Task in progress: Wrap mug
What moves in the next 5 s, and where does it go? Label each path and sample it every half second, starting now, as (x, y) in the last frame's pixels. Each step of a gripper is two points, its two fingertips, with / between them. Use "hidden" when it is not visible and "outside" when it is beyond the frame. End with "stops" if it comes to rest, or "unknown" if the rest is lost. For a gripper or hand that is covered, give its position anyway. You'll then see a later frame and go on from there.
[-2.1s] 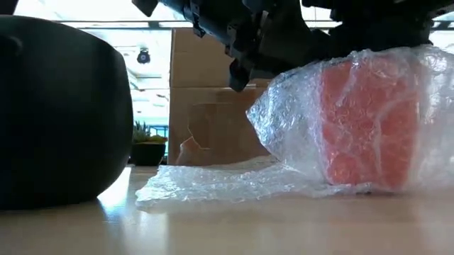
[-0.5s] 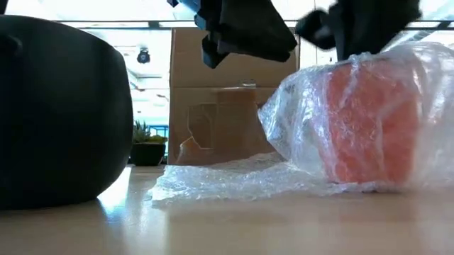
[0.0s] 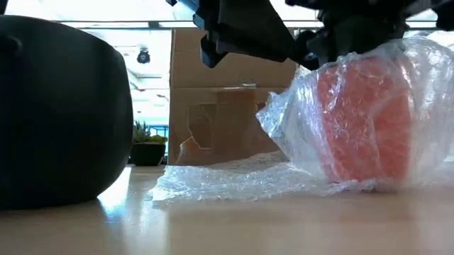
right gripper: (348, 99)/(337, 92) (348, 96)/(336, 89) (341, 73)/(334, 66) (347, 56)/(339, 47) (350, 66)/(341, 56) (350, 91)/(339, 84) (349, 72)/(347, 60) (356, 58)/(390, 29) (361, 47)/(422, 8) (356, 51)/(417, 16) (357, 50)/(425, 12)

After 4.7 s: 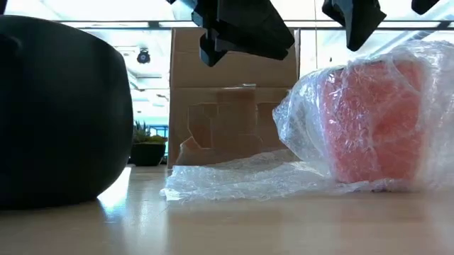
red mug in bubble wrap: (372, 120) (372, 120) (351, 71) (330, 22) hidden hidden hidden hidden hidden hidden hidden
left gripper: (294, 43)/(286, 57) (294, 42)/(287, 57) (288, 24)/(280, 34) (281, 7)/(274, 11) (278, 0)/(272, 9) (263, 15)/(258, 30) (248, 21)/(243, 36) (247, 24)/(242, 39) stops
right gripper: (353, 51)/(419, 14) (360, 50)/(430, 10) outside outside outside outside outside outside (238, 89)/(248, 89) (231, 91)/(255, 91) (245, 53)/(270, 53)

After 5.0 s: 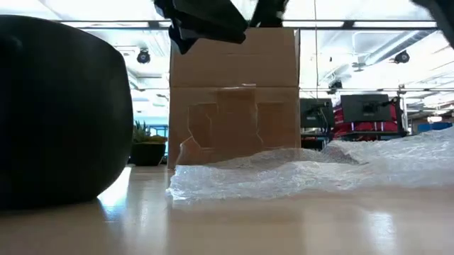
bubble wrap sheet: (328, 169) (328, 169) (328, 169) (325, 167) (302, 167) (295, 168) (296, 170) (284, 170) (285, 172) (284, 173) (289, 173)
left gripper: (248, 27)/(243, 42) (268, 91)/(261, 99) (266, 149)/(260, 154) (239, 176)/(232, 178) (205, 171)/(198, 171) (206, 163)/(199, 163) (220, 153)/(214, 153) (202, 135)/(195, 139) (226, 106)/(216, 121) (243, 168)/(230, 173) (236, 176)/(223, 180)
right gripper: (245, 53)/(270, 53) outside (379, 23)/(404, 4) (402, 94)/(434, 83) (399, 110)/(425, 101) (393, 119)/(412, 112) (381, 122)/(399, 119) (364, 123)/(396, 121) (357, 124)/(393, 121) (358, 129)/(390, 124) (361, 124)/(387, 126)

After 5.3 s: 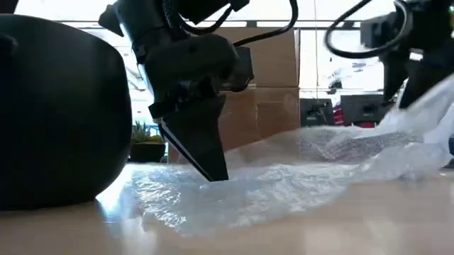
black mug: (55, 112) (55, 112) (55, 112) (55, 112) (55, 112) (55, 112) (55, 112) (45, 113) (45, 113) (38, 113) (34, 114)
bubble wrap sheet: (298, 172) (294, 173) (290, 173) (265, 162) (254, 162) (248, 166) (242, 169) (238, 167) (227, 176) (255, 152) (247, 161)
left gripper: (226, 179)/(213, 181) (248, 179)/(235, 182) (269, 179)/(258, 182) (259, 180)/(240, 183) (242, 181)/(225, 182) (225, 182)/(214, 182) (208, 183)/(203, 181) (191, 180)/(186, 181) (211, 157)/(204, 157) (170, 174)/(166, 172) (185, 118)/(181, 120)
right gripper: (386, 103)/(399, 112) (373, 120)/(386, 127) (361, 137)/(372, 142) (369, 126)/(379, 130) (385, 129)/(394, 132) (401, 137)/(410, 140) (417, 146)/(425, 147) (453, 142)/(453, 143) (401, 149)/(408, 152) (434, 152)/(445, 153) (449, 136)/(452, 134)

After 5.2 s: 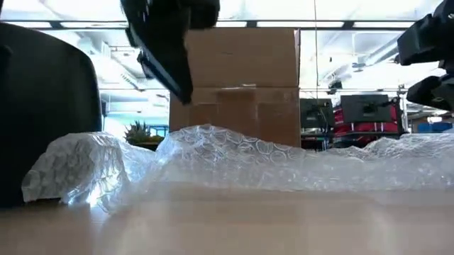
black mug: (33, 114) (33, 114) (33, 114) (32, 114) (26, 105) (28, 61) (53, 8) (173, 5) (168, 55) (183, 43) (228, 80)
bubble wrap sheet: (245, 164) (245, 165) (245, 167) (244, 168) (233, 172) (228, 174) (227, 175) (227, 175) (224, 176) (230, 178) (231, 178)
left gripper: (190, 101)/(185, 104) (134, 54)/(135, 66) (76, 74)/(87, 65) (46, 97)/(71, 100) (46, 102)/(67, 106) (44, 64)/(61, 68) outside outside (155, 18)/(145, 39) (172, 5)/(163, 26) (215, 57)/(207, 70)
right gripper: (453, 131)/(453, 127) (440, 115)/(442, 114) (417, 116)/(423, 119) (419, 148)/(432, 151) (415, 143)/(428, 146) (414, 122)/(426, 125) (419, 122)/(431, 125) (419, 124)/(431, 127) (378, 178)/(395, 180) (316, 121)/(327, 121) (411, 85)/(418, 88)

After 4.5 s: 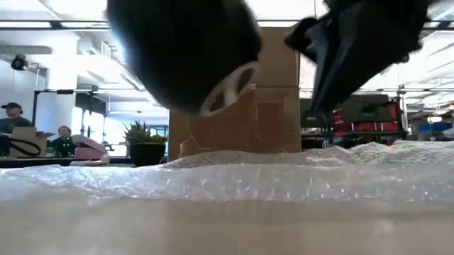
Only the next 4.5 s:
black mug: (184, 41) (233, 84) (262, 117) (278, 122) (288, 127) stops
bubble wrap sheet: (231, 178) (231, 178) (231, 178) (231, 178) (231, 178) (233, 175) (241, 169) (249, 164) (260, 159) (264, 154)
left gripper: (174, 4)/(165, 25) (219, 62)/(211, 74) (246, 101)/(238, 108) (253, 103)/(241, 113) (226, 83)/(219, 95) (196, 92)/(189, 110) (208, 92)/(201, 107) (220, 92)/(212, 103) (231, 81)/(224, 89) (240, 75)/(234, 82)
right gripper: (310, 115)/(321, 115) (421, 82)/(428, 85) (433, 99)/(442, 103) (449, 106)/(453, 109) outside outside outside (420, 98)/(427, 103) (402, 82)/(409, 86) (345, 44)/(353, 47)

